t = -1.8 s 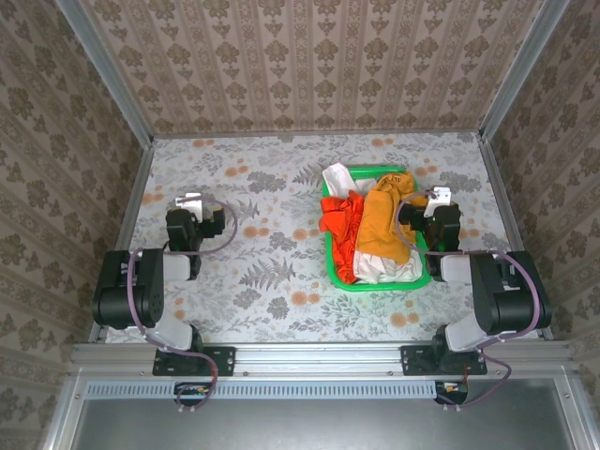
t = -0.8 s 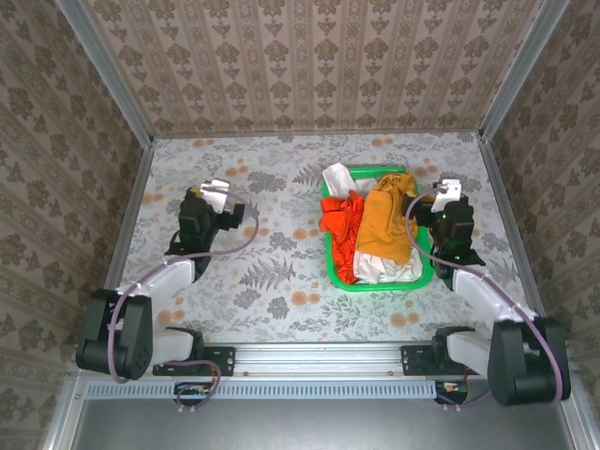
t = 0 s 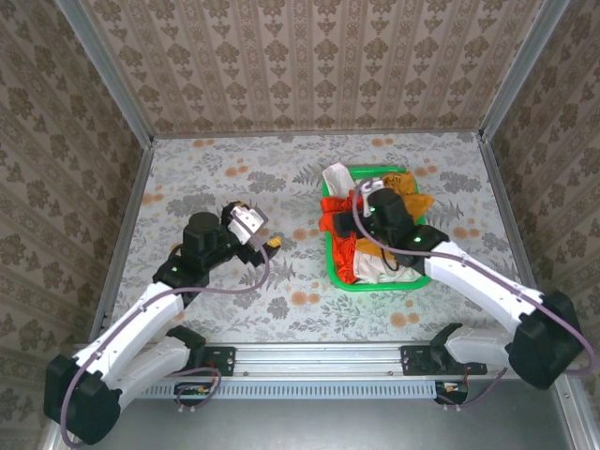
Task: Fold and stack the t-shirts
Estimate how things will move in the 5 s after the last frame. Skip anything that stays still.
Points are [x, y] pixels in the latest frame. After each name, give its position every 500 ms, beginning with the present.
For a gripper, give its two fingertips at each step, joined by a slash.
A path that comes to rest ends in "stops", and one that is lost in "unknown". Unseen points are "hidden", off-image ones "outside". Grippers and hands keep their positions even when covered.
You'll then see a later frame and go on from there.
green plastic basket: [377, 228] [378, 226] [380, 224] [398, 207] [423, 192] [432, 185] [432, 185] [438, 180] [453, 171] [471, 159] [472, 157]
mustard yellow printed t-shirt: [388, 217] [390, 214] [393, 211] [413, 195] [441, 179] [449, 174] [450, 173] [453, 167] [466, 157] [485, 147] [487, 145]
red-orange t-shirt: [344, 232] [347, 231] [350, 231] [367, 213] [393, 194] [400, 188] [400, 187] [407, 184] [422, 173] [441, 159] [442, 157]
white t-shirt: [378, 231] [380, 228] [382, 226] [400, 209] [425, 192] [433, 185] [434, 185] [440, 180] [455, 170] [472, 158] [474, 156]
robot's left gripper: [252, 210]/[277, 237] [252, 218]/[276, 246] [254, 219]/[278, 246] [260, 204]/[286, 227] [259, 190]/[287, 208] [264, 187]/[291, 206] [267, 188]/[293, 207] [267, 188]/[293, 208] [268, 188]/[294, 208] [272, 190]/[298, 211] [282, 192]/[306, 214]
robot's right gripper: [340, 215]/[373, 207] [322, 230]/[349, 225] [331, 228]/[336, 227] [355, 205]/[357, 204] [382, 184]/[385, 183] [398, 177]/[401, 176] [380, 170]/[403, 166] [384, 185]/[390, 184] [399, 177]/[402, 177] [424, 161]/[426, 161] [411, 156]/[433, 154]

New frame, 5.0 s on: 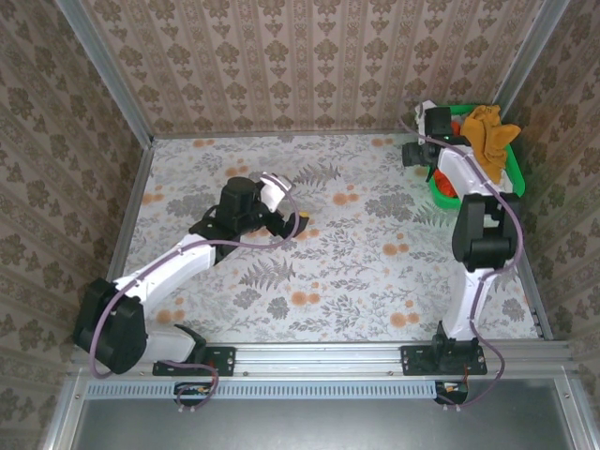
mustard yellow printed t-shirt: [487, 145] [485, 145] [486, 142] [488, 139] [486, 139] [464, 148] [426, 160] [393, 175] [362, 190] [331, 206] [324, 209]
robot's left gripper: [282, 192]/[306, 214] [296, 194]/[318, 219] [298, 193]/[320, 218] [299, 189]/[321, 214] [299, 190]/[321, 215] [300, 190]/[322, 214] [283, 190]/[307, 212] [230, 188]/[262, 198] [222, 210]/[254, 206] [261, 213]/[286, 206] [287, 227]/[292, 225]
robot's right gripper: [411, 156]/[433, 154] [452, 146]/[474, 153] [465, 155]/[466, 155] [476, 142]/[479, 143] [465, 150]/[465, 150] [458, 137]/[459, 137] [428, 130]/[428, 130] [351, 131]/[351, 130] [372, 168]/[372, 168] [377, 176]/[387, 177] [379, 181]/[398, 184]

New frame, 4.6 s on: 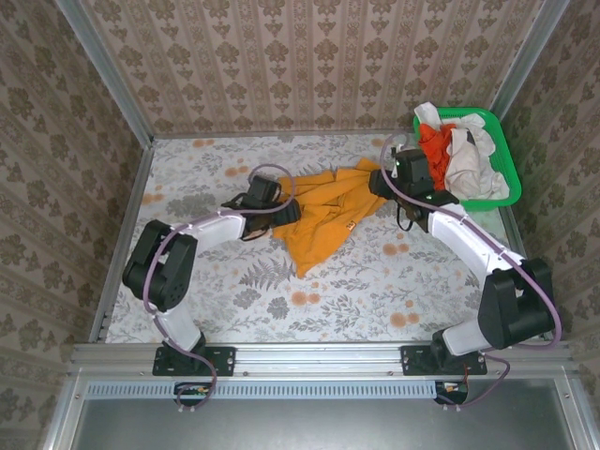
mustard yellow printed t-shirt: [324, 209] [324, 209] [319, 191] [307, 145] [295, 180] [286, 202] [282, 202] [277, 202] [277, 202] [273, 201] [277, 209]
robot's left gripper: [268, 219]/[294, 212] [289, 226]/[289, 226] [278, 201]/[278, 201] [220, 119]/[220, 119] [196, 118]/[196, 118] [211, 161]/[212, 161] [193, 147]/[225, 138] [229, 236]/[260, 225] [238, 260]/[258, 245] [231, 239]/[231, 239] [196, 219]/[196, 218]
robot's right gripper: [376, 177]/[394, 179] [378, 183]/[397, 187] [371, 179]/[371, 179] [363, 118]/[363, 118] [353, 137]/[353, 136] [325, 165]/[329, 163] [332, 170]/[357, 166] [342, 231]/[365, 230] [330, 248]/[343, 248] [349, 228]/[349, 228] [388, 199]/[388, 199]

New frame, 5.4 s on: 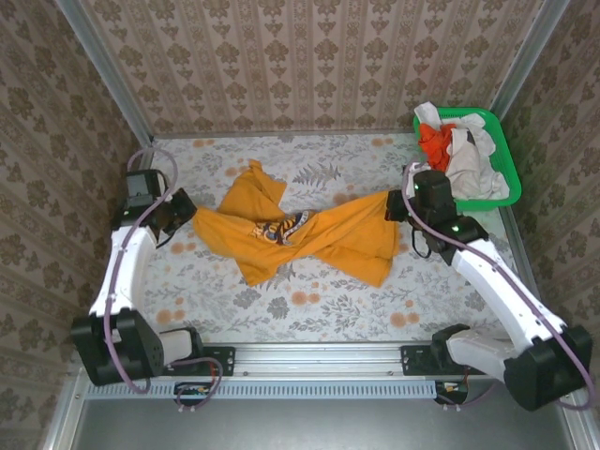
mustard yellow printed t-shirt: [298, 228] [301, 230] [312, 224] [319, 220] [320, 219] [316, 219] [313, 219] [287, 222] [281, 223] [291, 215] [304, 205]
robot's left gripper: [191, 209]/[191, 209] [218, 183]/[218, 182] [214, 195]/[242, 184] [228, 237]/[247, 233] [236, 242]/[250, 238] [245, 236]/[245, 236] [234, 227]/[234, 227] [200, 220]/[200, 220] [201, 225]/[201, 225] [201, 229]/[202, 229] [199, 225]/[200, 225]
robot's right gripper: [392, 196]/[393, 196] [391, 195]/[391, 195] [397, 186]/[398, 186] [407, 175]/[408, 175] [406, 175]/[407, 175] [402, 185]/[421, 191] [406, 189]/[420, 195] [381, 205]/[396, 210] [380, 213]/[390, 217] [382, 209]/[388, 212] [388, 193]/[388, 193]

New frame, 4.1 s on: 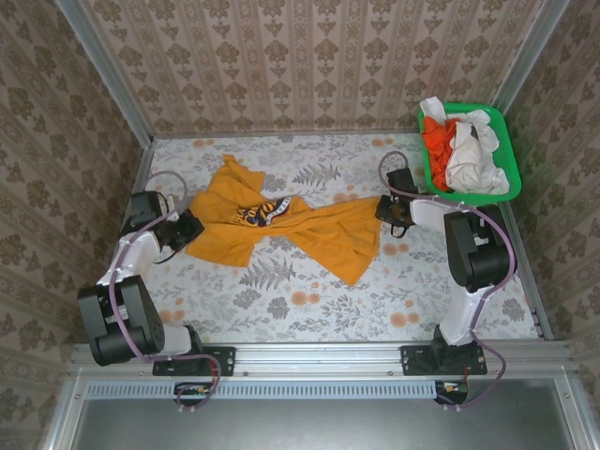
mustard yellow printed t-shirt: [281, 223] [294, 213] [306, 202] [319, 192] [304, 168] [289, 145] [274, 121] [272, 134] [269, 147] [270, 163] [275, 184]
robot's left gripper: [201, 228]/[202, 228] [201, 229]/[202, 229] [196, 216]/[196, 216] [158, 164]/[159, 164] [149, 145]/[149, 145] [157, 108]/[157, 107] [132, 85]/[133, 85] [119, 99]/[120, 98] [134, 95]/[134, 95] [113, 48]/[114, 47] [147, 135]/[148, 135]
robot's right gripper: [382, 213]/[389, 216] [384, 210]/[386, 211] [392, 178]/[393, 178] [445, 147]/[445, 147] [447, 131]/[448, 131] [396, 105]/[397, 105] [420, 89]/[421, 89] [451, 101]/[451, 101] [419, 96]/[419, 96] [423, 49]/[423, 49] [418, 124]/[418, 124]

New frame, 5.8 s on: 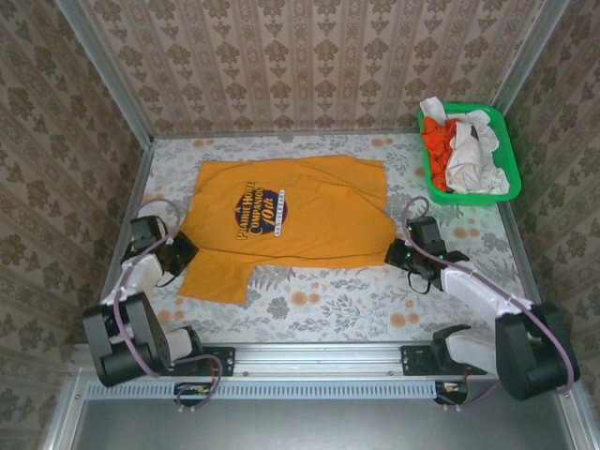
mustard yellow printed t-shirt: [283, 218] [281, 209] [279, 200] [280, 199] [282, 204] [283, 205] [284, 204] [286, 197] stops
robot's left gripper: [194, 251]/[194, 250] [200, 234]/[201, 234] [201, 212]/[202, 212] [200, 239]/[200, 239] [187, 248]/[187, 248] [190, 258]/[190, 257] [183, 236]/[184, 236] [185, 214]/[186, 214] [190, 206]/[190, 205] [193, 204]/[193, 204] [186, 206]/[198, 197]
robot's right gripper: [390, 252]/[390, 253] [369, 228]/[369, 228] [372, 197]/[372, 197] [393, 230]/[393, 230] [406, 227]/[407, 227] [411, 246]/[412, 246] [407, 226]/[408, 226] [407, 212]/[407, 213] [405, 210]/[405, 210] [403, 204]/[403, 205] [393, 191]/[406, 196]

